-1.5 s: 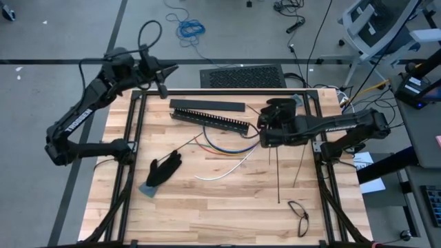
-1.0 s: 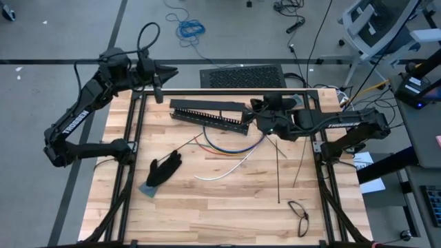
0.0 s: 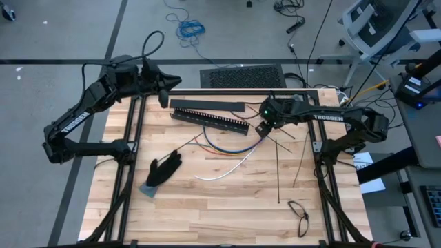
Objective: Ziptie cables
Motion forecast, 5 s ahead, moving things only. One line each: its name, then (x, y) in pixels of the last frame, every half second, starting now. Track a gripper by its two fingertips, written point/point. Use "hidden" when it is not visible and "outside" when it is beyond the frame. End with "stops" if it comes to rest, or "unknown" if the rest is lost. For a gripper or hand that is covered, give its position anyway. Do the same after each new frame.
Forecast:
robot's left gripper: (180, 78)/(181, 80) (180, 80)/(181, 81) (179, 79)/(180, 81) (176, 79)/(177, 81) (176, 79)/(177, 81) (176, 79)/(177, 81) (176, 78)/(177, 80) (176, 78)/(177, 80) (176, 78)/(177, 80) (171, 77)/(172, 79) (168, 76)/(169, 78)
robot's right gripper: (262, 127)/(268, 122) (269, 135)/(274, 130) (270, 133)/(275, 130) (271, 138)/(275, 136) (269, 138)/(273, 137) (268, 138)/(272, 137) (268, 139)/(272, 138) (268, 137)/(272, 135) (270, 125)/(274, 122) (255, 118)/(259, 116) (253, 124)/(256, 122)

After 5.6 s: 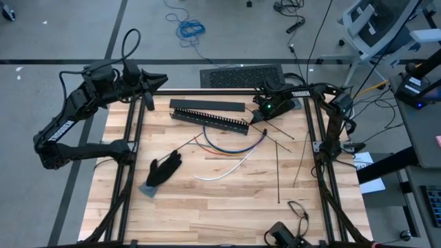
black zip tie: (267, 135) (266, 136) (266, 136) (266, 136) (266, 136) (268, 132) (261, 112) (236, 85) (224, 91) (218, 105) (216, 114)
robot's left gripper: (166, 76)/(168, 78) (164, 75)/(165, 77) (162, 75)/(163, 77) (159, 77)/(161, 79) (157, 76)/(159, 78) (150, 73)/(151, 75) (148, 72)/(150, 74) (159, 79)/(160, 82) (183, 104)/(184, 106) (186, 119)/(185, 118) (191, 143)/(191, 139)
robot's right gripper: (250, 124)/(253, 122) (248, 127)/(251, 126) (248, 128)/(251, 126) (251, 128)/(252, 127) (252, 128)/(252, 128) (255, 129)/(255, 129) (254, 101)/(254, 101) (233, 75)/(233, 75) (225, 77)/(225, 77) (216, 96)/(216, 96) (213, 111)/(213, 111)

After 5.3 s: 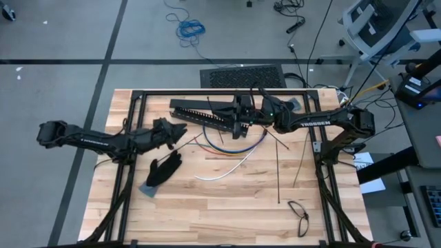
black zip tie: (215, 120) (214, 122) (212, 124) (209, 127) (202, 125) (200, 126) stops
robot's left gripper: (188, 130)/(188, 126) (200, 133)/(199, 125) (211, 134)/(211, 127) (212, 137)/(210, 129) (212, 135)/(208, 126) (209, 129)/(204, 121) (209, 128)/(204, 120) (209, 128)/(204, 120) (209, 125)/(206, 120) stops
robot's right gripper: (213, 110)/(213, 110) (213, 110)/(213, 110) (212, 116)/(212, 116) (211, 121)/(211, 121) (200, 122)/(200, 122) stops

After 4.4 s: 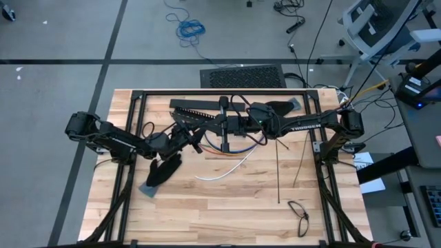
black zip tie: (198, 127) (198, 127) (199, 127) (202, 126) (206, 127) (210, 128) (213, 126) (214, 120) (212, 117) (207, 118) (204, 118)
robot's left gripper: (209, 125)/(206, 121) (210, 126)/(207, 122) (211, 128)/(209, 124) (208, 125)/(206, 121) (211, 128)/(209, 125) (213, 147)/(213, 149) (212, 141)/(212, 147) (206, 130)/(205, 136) (208, 132)/(207, 134) (208, 135)/(207, 137) (208, 136)/(207, 138)
robot's right gripper: (198, 124)/(198, 124) (199, 124)/(199, 124) (199, 123)/(199, 123) (201, 120)/(201, 120) (201, 122)/(201, 122) (206, 122)/(206, 122) (209, 119)/(209, 119) (211, 99)/(211, 99) (205, 99)/(205, 99) (204, 97)/(204, 97) (201, 97)/(201, 97)

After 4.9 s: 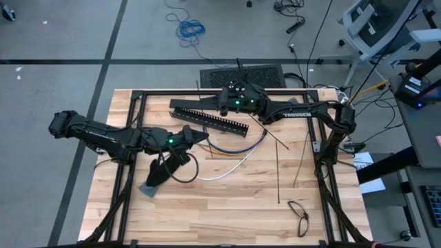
black zip tie: (204, 118) (204, 118) (203, 118) (203, 119) (204, 119) (204, 120) (204, 119) (204, 118) (205, 117) (205, 114) (207, 109)
robot's left gripper: (209, 136)/(207, 138) (209, 138)/(207, 140) (210, 136)/(208, 139) (211, 135)/(210, 139) (211, 138)/(210, 144) (210, 136)/(211, 142) (212, 137)/(212, 144) (212, 130)/(213, 136) (212, 129)/(212, 135) (211, 127)/(211, 132) (216, 126)/(216, 130)

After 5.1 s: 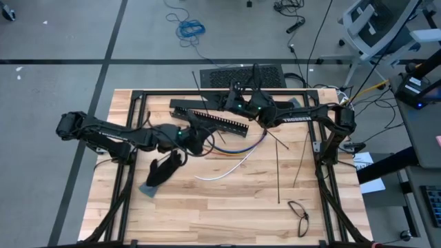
black zip tie: (207, 108) (207, 110) (208, 114) (209, 125) (201, 132) (204, 137) (209, 143) stops
robot's left gripper: (216, 124)/(217, 129) (216, 123)/(217, 128) (215, 123)/(215, 123) (214, 131)/(214, 131) (200, 137)/(200, 137) (198, 140)/(198, 140) (207, 144)/(207, 144) stops
robot's right gripper: (202, 92)/(202, 92) (201, 94)/(201, 94) (201, 94)/(201, 94) (201, 94)/(201, 94) (214, 99)/(214, 98) (217, 105)/(219, 103) (203, 104)/(205, 105) (191, 104)/(189, 108) (186, 96)/(185, 99) (186, 101)/(187, 104) (184, 104)/(184, 107)

